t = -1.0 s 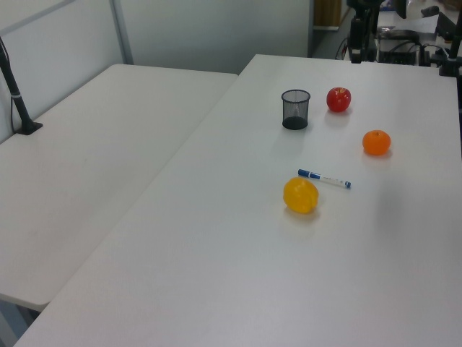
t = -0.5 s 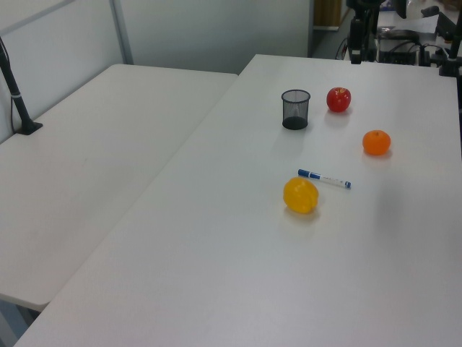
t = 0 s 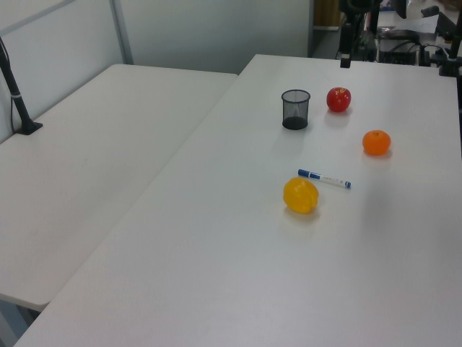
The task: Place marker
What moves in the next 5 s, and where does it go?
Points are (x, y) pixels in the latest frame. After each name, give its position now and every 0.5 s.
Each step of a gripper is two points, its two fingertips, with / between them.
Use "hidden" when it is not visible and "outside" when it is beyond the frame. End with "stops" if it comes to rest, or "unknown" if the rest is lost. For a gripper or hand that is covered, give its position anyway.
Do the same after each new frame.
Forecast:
blue and white marker: (324, 179) (324, 179) (324, 179) (324, 179) (324, 179) (325, 179) (325, 177) (325, 171) (331, 139) (336, 107) (341, 81)
gripper: (352, 52)/(344, 67) (345, 62)/(335, 76) (330, 94)/(319, 109) (322, 138)/(310, 154) (318, 157)/(305, 173) (317, 166)/(308, 177) (314, 173)/(310, 179) (312, 173)/(310, 176) (318, 135)/(316, 139) (322, 101)/(320, 104) (330, 80)/(328, 83)

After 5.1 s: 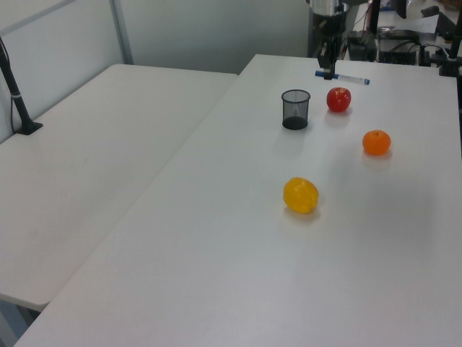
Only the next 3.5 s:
blue and white marker: (342, 77) (322, 65) (297, 62) (284, 72) (285, 85) (295, 102) stops
gripper: (330, 77)/(328, 79) (312, 61)/(310, 63) (288, 53)/(285, 55) (276, 65)/(273, 67) (278, 75)/(275, 78) (282, 77)/(275, 82) (288, 72)/(272, 83) (287, 68)/(271, 80)

